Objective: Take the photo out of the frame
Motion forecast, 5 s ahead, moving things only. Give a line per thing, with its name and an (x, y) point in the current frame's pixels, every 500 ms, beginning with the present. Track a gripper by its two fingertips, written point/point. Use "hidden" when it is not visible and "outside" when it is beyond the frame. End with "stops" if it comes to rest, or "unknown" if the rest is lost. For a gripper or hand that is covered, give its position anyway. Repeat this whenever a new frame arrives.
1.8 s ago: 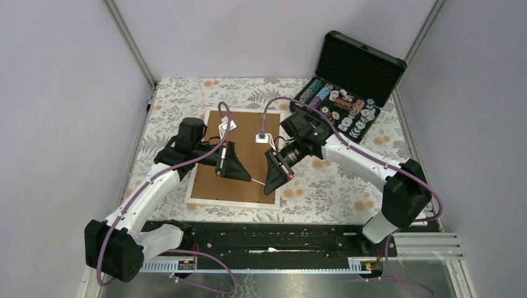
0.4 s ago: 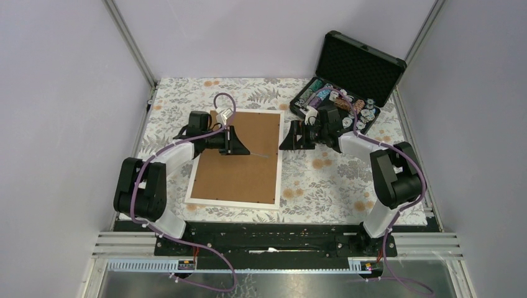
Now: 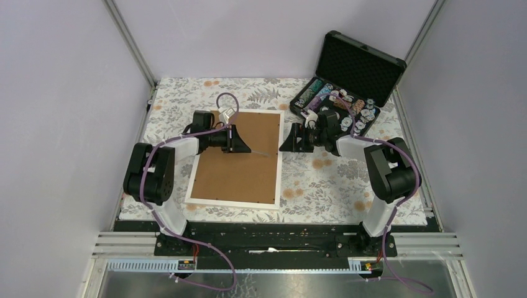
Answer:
orange-handled screwdriver: (251, 151) (252, 150) (254, 150) (256, 150) (258, 150) (259, 150) (261, 148) (264, 145) stops
robot's left gripper: (249, 150)/(251, 149) (250, 149)/(252, 148) (253, 149)/(254, 148) (255, 149)/(257, 148) (257, 149)/(258, 148) (258, 149)/(259, 148) (260, 148)/(261, 147) (266, 143)/(267, 142) (264, 143)/(265, 143) (262, 146)/(263, 145) (268, 147)/(270, 146)

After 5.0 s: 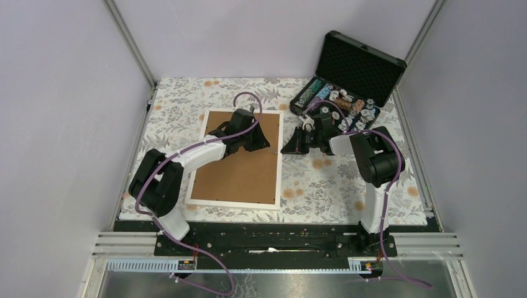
orange-handled screwdriver: (266, 147) (272, 146) (277, 146) (269, 131) (263, 125) (260, 123) stops
robot's left gripper: (268, 147)/(271, 146) (274, 145)/(277, 145) (277, 146)/(280, 146) (267, 134)/(270, 133) (256, 119)/(258, 119) (259, 122)/(261, 121) (259, 120)/(260, 119) (260, 119)/(261, 118) (261, 117)/(262, 116) (261, 118)/(262, 117) (259, 122)/(260, 121)
robot's right gripper: (281, 152)/(282, 152) (281, 152)/(281, 152) (281, 152)/(281, 152) (279, 146)/(286, 147) (280, 131)/(286, 132) (280, 135)/(284, 135) stops

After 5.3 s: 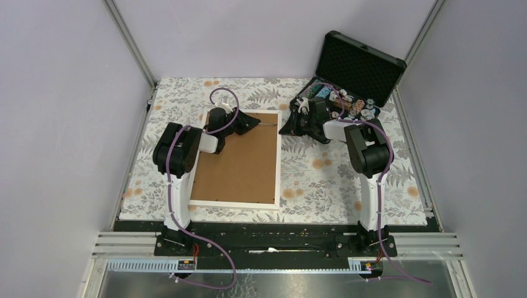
orange-handled screwdriver: (259, 123) (258, 123) (258, 123) (258, 121) (263, 118) (262, 119) (257, 123) (253, 121) (248, 119) (252, 127) (255, 134)
robot's left gripper: (259, 122)/(260, 121) (257, 121)/(259, 120) (257, 120)/(258, 119) (257, 119)/(259, 118) (265, 110)/(267, 109) (261, 114)/(263, 113) (255, 119)/(257, 118) (254, 118)/(255, 117) (248, 111)/(250, 110) (255, 123)/(256, 122) (256, 134)/(260, 130)
robot's right gripper: (279, 133)/(281, 133) (279, 133)/(280, 133) (278, 132)/(279, 133) (278, 132)/(279, 133) (278, 132)/(279, 133) (278, 132)/(279, 133) (277, 132)/(278, 133) (275, 133)/(279, 133) (264, 138)/(272, 127) (262, 141)/(264, 136) (268, 146)/(268, 146)

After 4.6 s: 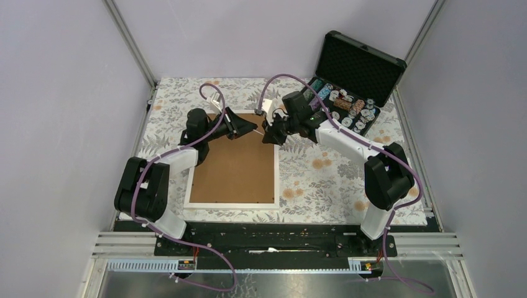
orange-handled screwdriver: (253, 129) (256, 136) (258, 141) (254, 135) (250, 127) (253, 126) (255, 123) stops
robot's left gripper: (256, 126)/(257, 125) (256, 137)/(260, 134) (259, 144)/(261, 142) (259, 142)/(260, 141) (248, 126)/(249, 126) (251, 125)/(252, 125) (254, 122)/(255, 121) stops
robot's right gripper: (263, 140)/(263, 140) (269, 148)/(269, 148) (269, 150)/(269, 150) (268, 157)/(269, 145) (284, 123)/(297, 117) (281, 135)/(291, 132) (276, 137)/(284, 135) (274, 137)/(280, 135) stops

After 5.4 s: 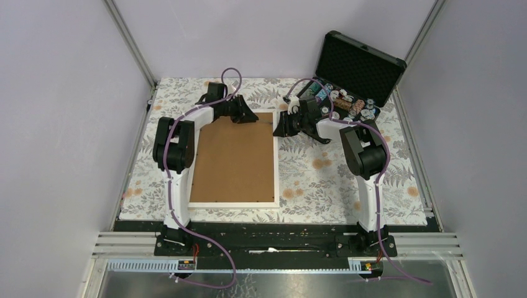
orange-handled screwdriver: (258, 120) (262, 115) (265, 111) (267, 113) (263, 118) (260, 122) (260, 127) (256, 143) (251, 169) (250, 172) (251, 175)
robot's left gripper: (257, 119)/(258, 118) (262, 113)/(264, 113) (268, 108)/(270, 108) (272, 110)/(274, 110) (272, 103)/(274, 103) (262, 125)/(263, 124) (265, 131)/(266, 131) (248, 145)/(255, 145) (247, 166)/(251, 168) (250, 171)/(251, 173) (252, 173)/(253, 174)
robot's right gripper: (274, 135)/(277, 134) (274, 134)/(277, 134) (274, 134)/(277, 134) (274, 134)/(277, 134) (273, 137)/(282, 132) (278, 140)/(285, 127) (268, 147)/(269, 142) (268, 163)/(268, 163) (267, 183)/(267, 183) (266, 188)/(266, 188) (267, 189)/(267, 189)

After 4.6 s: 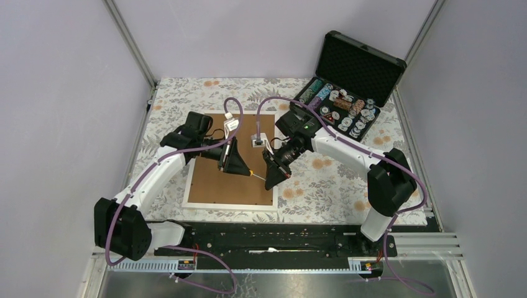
orange-handled screwdriver: (249, 172) (251, 176) (247, 177) (205, 142) (191, 127) (177, 107) (179, 115) (184, 124) (212, 146) (236, 174) (242, 179)
robot's left gripper: (251, 171)/(251, 173) (252, 174)/(253, 174) (244, 177)/(245, 177) (198, 138)/(200, 137) (191, 130)/(191, 129) (169, 106)/(171, 105) (173, 116)/(175, 115) (175, 122)/(177, 121) (209, 146)/(211, 147) (237, 175)/(237, 177) (240, 178)/(241, 179)
robot's right gripper: (266, 188)/(266, 188) (268, 190)/(267, 189) (277, 168)/(286, 163) (275, 153)/(288, 151) (269, 161)/(280, 155) (233, 123)/(241, 116) (236, 120)/(238, 118) (237, 110)/(239, 109) (243, 112)/(257, 103) (278, 151)/(291, 148) (274, 158)/(284, 157)

